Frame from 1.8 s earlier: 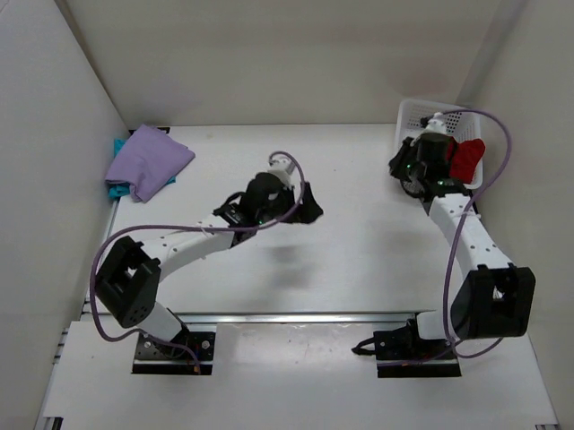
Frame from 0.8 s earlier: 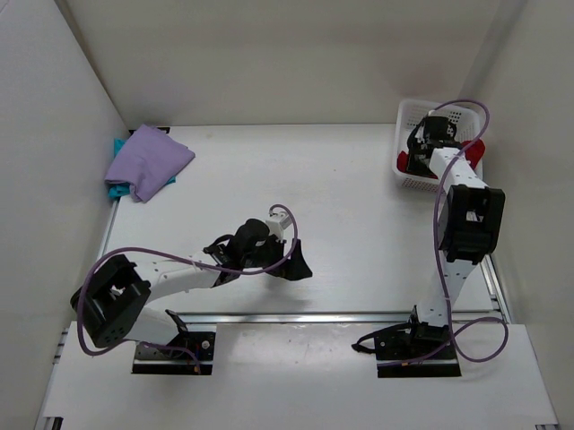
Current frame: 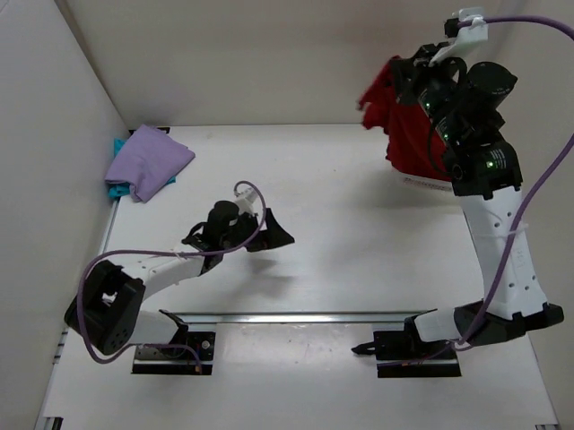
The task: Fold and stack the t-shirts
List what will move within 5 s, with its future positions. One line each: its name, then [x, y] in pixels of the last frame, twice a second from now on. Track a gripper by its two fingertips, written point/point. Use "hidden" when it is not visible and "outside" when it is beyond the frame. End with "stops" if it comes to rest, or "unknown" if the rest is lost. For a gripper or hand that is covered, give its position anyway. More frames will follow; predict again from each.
red t-shirt: [411, 125] [321, 191] [303, 231] [301, 227] [290, 200] [276, 212] [268, 221] stops
robot's left gripper: [274, 242]/[293, 239] [236, 208]/[251, 201] [254, 243]/[272, 239] [255, 258]/[262, 258] [249, 152]/[249, 152] [206, 166]/[207, 165] [203, 227]/[214, 224] [194, 256]/[213, 246] [192, 261]/[211, 250] [201, 261]/[206, 258] [200, 258]/[204, 255]
robot's right gripper: [395, 61]/[395, 61] [351, 77]/[351, 77] [372, 172]/[372, 172] [373, 166]/[373, 166] [347, 150]/[347, 150] [363, 223]/[363, 223] [358, 250]/[358, 250] [329, 269]/[336, 267] [340, 291]/[349, 287] [338, 297]/[347, 292] [343, 295]/[343, 295]

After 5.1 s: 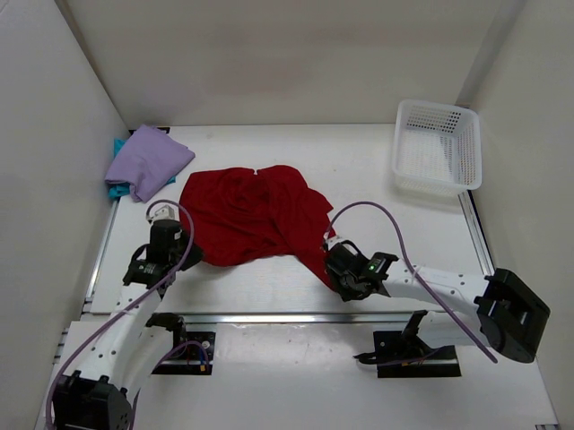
red t-shirt: [265, 221] [267, 215] [258, 219] [257, 220] [257, 220] [257, 220] [257, 220] [276, 211] [274, 169] [295, 207] [294, 134]
robot's left gripper: [199, 253]/[202, 250] [199, 207]/[199, 207] [190, 267]/[201, 258] [192, 269]/[198, 262] [182, 273]/[194, 260] [189, 285]/[202, 270] [200, 272]/[200, 272] [194, 182]/[194, 182] [154, 88]/[154, 88] [182, 125]/[182, 125] [194, 99]/[194, 99]
robot's right gripper: [343, 294]/[343, 294] [360, 239]/[360, 239] [350, 259]/[350, 259] [349, 261]/[349, 261] [344, 265]/[344, 265] [343, 263]/[343, 263] [341, 263]/[341, 263] [359, 213]/[359, 213] [390, 118]/[390, 118] [387, 94]/[387, 94] [385, 58]/[385, 58]

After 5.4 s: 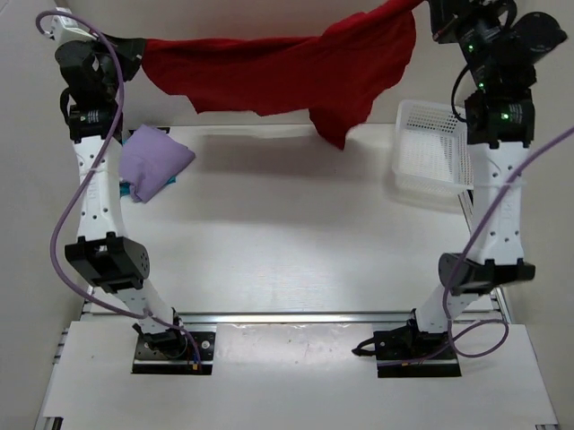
red t-shirt: [291, 70] [287, 140] [283, 196] [283, 198] [283, 187] [283, 183] [283, 180] [283, 180] [283, 180] [283, 180] [291, 195]
robot's left gripper: [141, 39]/[141, 39] [176, 176]/[176, 176] [186, 245]/[186, 245] [190, 241]/[190, 241] [183, 217]/[183, 217] [182, 200]/[182, 200] [183, 200]/[185, 196] [176, 219]/[179, 213] [182, 232]/[185, 226] [185, 223]/[185, 223] [181, 242]/[181, 242]
robot's right gripper: outside [372, 192]/[372, 192] [369, 262]/[369, 262] [368, 272]/[368, 272] [387, 204]/[387, 204] [378, 166]/[378, 166] [367, 166]/[367, 166] [369, 162]/[372, 163] [385, 222]/[391, 225] [386, 217]/[386, 217] [401, 243]/[401, 243]

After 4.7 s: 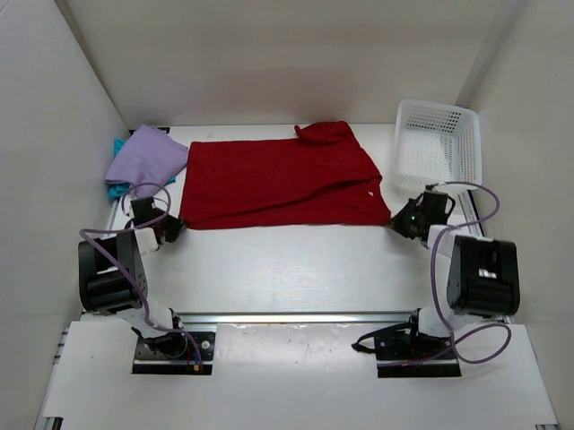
red t-shirt: [283, 180] [294, 201] [294, 205] stops
robot's left gripper: [184, 225]/[184, 225] [180, 246]/[180, 246] [195, 240]/[204, 233] [243, 243]/[252, 241] [248, 244]/[257, 242] [249, 244]/[257, 242] [249, 246]/[257, 243] [249, 246]/[257, 244] [249, 247]/[257, 244] [249, 246]/[257, 243] [244, 243]/[252, 239]
robot's right gripper: [388, 223]/[388, 223] [403, 245]/[403, 245] [384, 228]/[384, 228] [331, 196]/[332, 195] [339, 227]/[342, 227] [335, 195]/[341, 195] [332, 215]/[338, 215] [331, 218]/[337, 218] [332, 219]/[332, 219] [327, 197]/[327, 197] [319, 196]/[319, 196]

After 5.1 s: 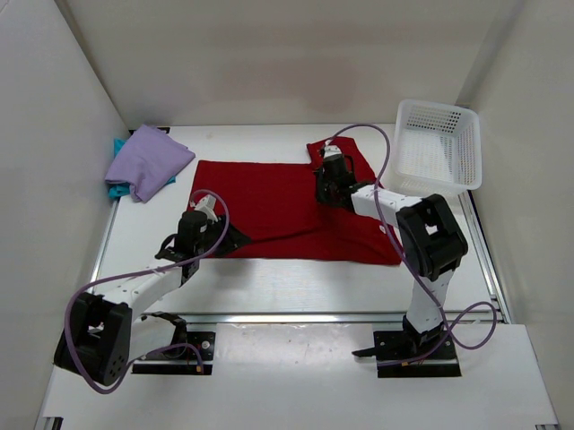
red t-shirt: [294, 206] [294, 206] [294, 206] [294, 206] [294, 209] [294, 210] [294, 210] [294, 209] [294, 208] [293, 211] [290, 220]
robot's left gripper: [243, 242]/[250, 238] [237, 231]/[245, 227] [241, 232]/[248, 228] [243, 233]/[250, 228] [244, 233]/[251, 228] [244, 233]/[251, 228] [243, 233]/[250, 228] [226, 226]/[233, 220] [219, 225]/[225, 220] [258, 249]/[263, 247] [249, 259]/[254, 257]
robot's right gripper: [315, 195]/[315, 195] [316, 200]/[316, 200] [351, 178]/[354, 178] [358, 202]/[359, 202] [356, 208]/[362, 209] [363, 202]/[369, 203] [362, 200]/[362, 200] [369, 189]/[369, 189] [366, 187]/[371, 188] [328, 227]/[328, 227] [329, 256]/[329, 256]

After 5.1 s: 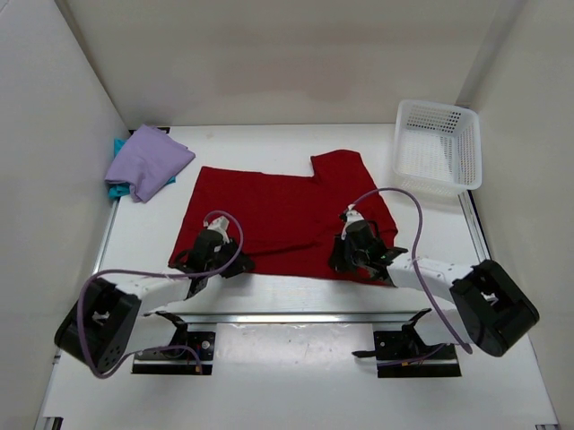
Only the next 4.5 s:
robot's left gripper: [249, 266]/[254, 264] [240, 238]/[246, 235] [207, 180]/[212, 176] [188, 181]/[195, 177] [190, 182]/[197, 178] [194, 180]/[194, 180] stops
robot's right gripper: [330, 262]/[330, 262] [334, 247]/[335, 247] [326, 219]/[326, 219] [323, 229]/[323, 229] [318, 228]/[318, 228] [318, 192]/[319, 192] [343, 157]/[349, 158] [342, 151]/[349, 151] [345, 157]/[346, 157] [346, 143]/[346, 143]

